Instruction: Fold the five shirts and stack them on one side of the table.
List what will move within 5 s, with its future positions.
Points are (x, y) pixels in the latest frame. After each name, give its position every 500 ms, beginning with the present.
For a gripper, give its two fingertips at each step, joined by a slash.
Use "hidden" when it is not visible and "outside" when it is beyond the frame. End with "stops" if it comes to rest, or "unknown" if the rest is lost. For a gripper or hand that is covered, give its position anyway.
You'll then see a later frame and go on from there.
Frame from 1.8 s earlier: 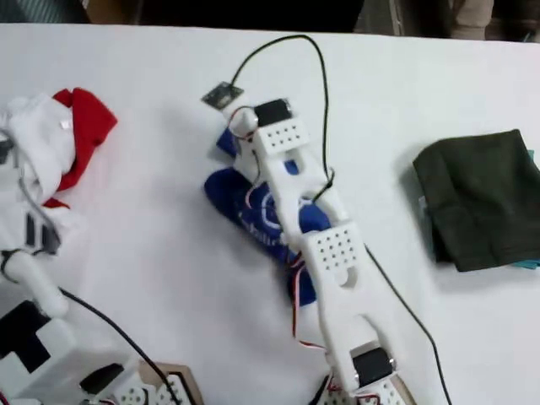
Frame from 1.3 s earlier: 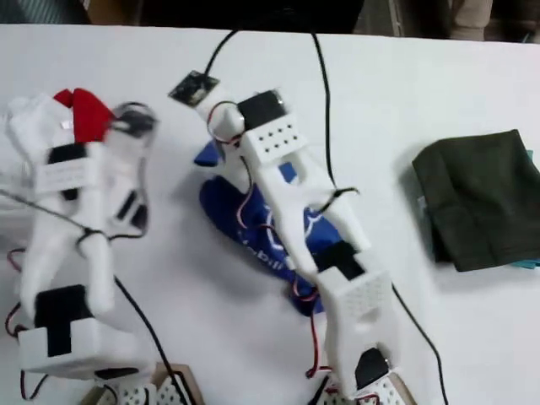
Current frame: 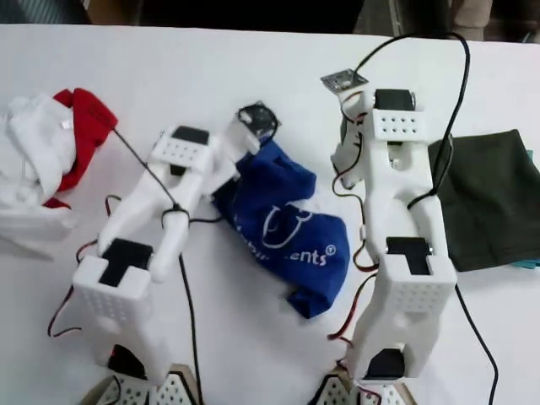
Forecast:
blue printed T-shirt: (284, 230) (262, 222) (222, 234) (207, 237) (206, 236) (205, 237) (205, 238) (211, 236) (219, 242) stops
left gripper: (226, 192)/(221, 186) (169, 201)/(164, 196) (109, 229)/(104, 224) (81, 236)/(76, 231) (82, 235)/(77, 230) (82, 235)/(77, 230) (82, 235)/(77, 230) (92, 212)/(87, 207) (124, 218)/(119, 213) stops
right gripper: (345, 165)/(366, 157) (337, 143)/(360, 134) (264, 130)/(286, 120) (234, 160)/(250, 151) (239, 145)/(247, 140) (233, 146)/(253, 137) (235, 160)/(242, 157) (240, 147)/(247, 143) (273, 180)/(281, 175) (294, 183)/(311, 174) (301, 188)/(323, 176)

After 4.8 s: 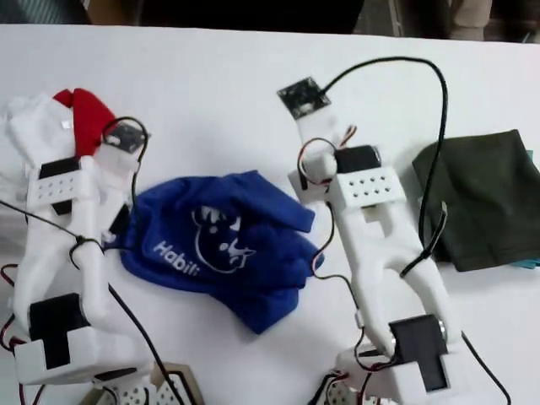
blue printed T-shirt: (221, 244) (221, 244) (220, 244) (222, 239) (230, 212) (238, 186) (234, 177) (189, 229) (171, 244) (156, 246) (158, 247)
left gripper: (126, 219)/(121, 213) (126, 219)/(121, 213) (126, 219)/(121, 213) (125, 211)/(120, 206) (124, 176)/(119, 171) (123, 141)/(117, 135) (115, 119)/(109, 113) (94, 152)/(88, 147) (96, 176)/(90, 171) (54, 194)/(48, 189) (65, 199)/(59, 194)
right gripper: (306, 186)/(329, 173) (294, 192)/(315, 181) (282, 198)/(301, 189) (278, 194)/(294, 186) (303, 146)/(317, 140) (329, 99)/(340, 93) (361, 51)/(372, 45) (389, 43)/(410, 35) (293, 184)/(320, 169) (224, 227)/(241, 212) (242, 219)/(255, 209)

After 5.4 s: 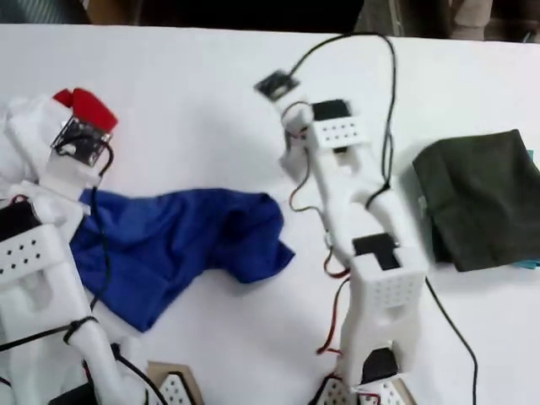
blue printed T-shirt: (166, 247) (166, 247) (166, 245) (198, 214) (217, 200) stops
left gripper: (87, 202)/(81, 197) (88, 202)/(82, 197) (87, 201)/(81, 196) (93, 206)/(87, 201) (127, 219)/(121, 213) (126, 216)/(119, 212) (121, 214)/(114, 210) (110, 214)/(103, 211) stops
right gripper: (289, 168)/(308, 159) (216, 214)/(236, 200) (228, 209)/(240, 201) (267, 164)/(274, 159) (291, 152)/(300, 148) (258, 183)/(272, 175) (227, 213)/(245, 201) (211, 228)/(227, 216) (216, 228)/(227, 220) (227, 217)/(240, 208) (225, 232)/(240, 221)

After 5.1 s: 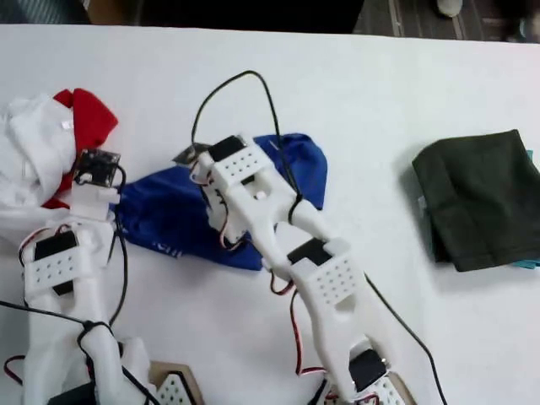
blue printed T-shirt: (220, 200) (220, 200) (220, 201) (217, 196) (217, 195) (217, 195) (217, 196) (217, 196) (217, 196) (227, 185) (235, 176)
left gripper: (108, 214)/(101, 211) (108, 214)/(101, 211) (108, 214)/(101, 211) (108, 214)/(101, 211) (117, 212)/(110, 209) (119, 212)/(112, 208) (119, 212)/(112, 208) (119, 212)/(112, 208) (119, 212)/(112, 208) (130, 204)/(124, 199) (123, 188)/(116, 183)
right gripper: (224, 235)/(240, 224) (226, 233)/(239, 224) (234, 231)/(242, 225) (257, 192)/(264, 187) (266, 184)/(273, 180) (263, 171)/(278, 164) (262, 167)/(279, 159) (264, 171)/(276, 165) (266, 175)/(273, 170) (301, 137)/(310, 132) (340, 103)/(349, 98)

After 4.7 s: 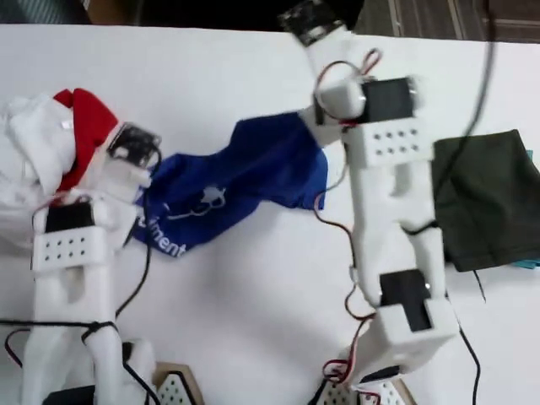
blue printed T-shirt: (230, 181) (237, 172) (252, 169) (266, 191) (275, 207) (278, 209) (281, 212) (277, 205) (272, 212) (269, 224) (271, 237)
left gripper: (135, 201)/(128, 196) (115, 179)/(109, 174) (77, 181)/(69, 175) (65, 168)/(58, 162) (71, 155)/(64, 148) (69, 152)/(62, 143) (67, 149)/(60, 139) (98, 135)/(90, 127) (125, 154)/(118, 147) (145, 177)/(139, 171) (153, 209)/(147, 204)
right gripper: (316, 121)/(324, 116) (356, 91)/(366, 86) (416, 63)/(430, 53) (450, 56)/(465, 43) (450, 55)/(465, 41) (436, 51)/(450, 37) (422, 46)/(435, 33) (376, 35)/(388, 25) (358, 71)/(368, 64) (354, 119)/(363, 114) (366, 178)/(375, 173)

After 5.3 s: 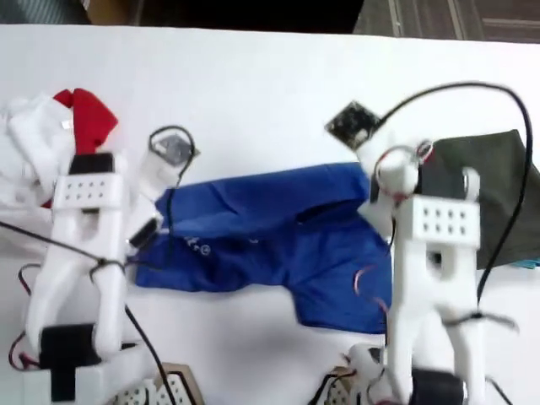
blue printed T-shirt: (272, 241) (267, 240) (266, 240) (267, 242) (268, 245) (268, 245) (268, 245) (265, 251) stops
left gripper: (154, 234)/(148, 228) (159, 258)/(153, 252) (161, 267)/(155, 261) (161, 269)/(155, 263) (162, 270)/(154, 261) (167, 273)/(147, 255) (167, 275)/(144, 254) (158, 290)/(139, 270) (168, 271)/(147, 252) (177, 253)/(155, 234) (184, 239)/(160, 220)
right gripper: (369, 212)/(377, 207) (360, 254)/(369, 248) (362, 279)/(370, 274) (368, 297)/(376, 292) (371, 312)/(383, 307) (367, 315)/(393, 301) (359, 301)/(391, 282) (353, 289)/(385, 271) (339, 258)/(369, 241) (326, 227)/(353, 212) (316, 204)/(341, 190)

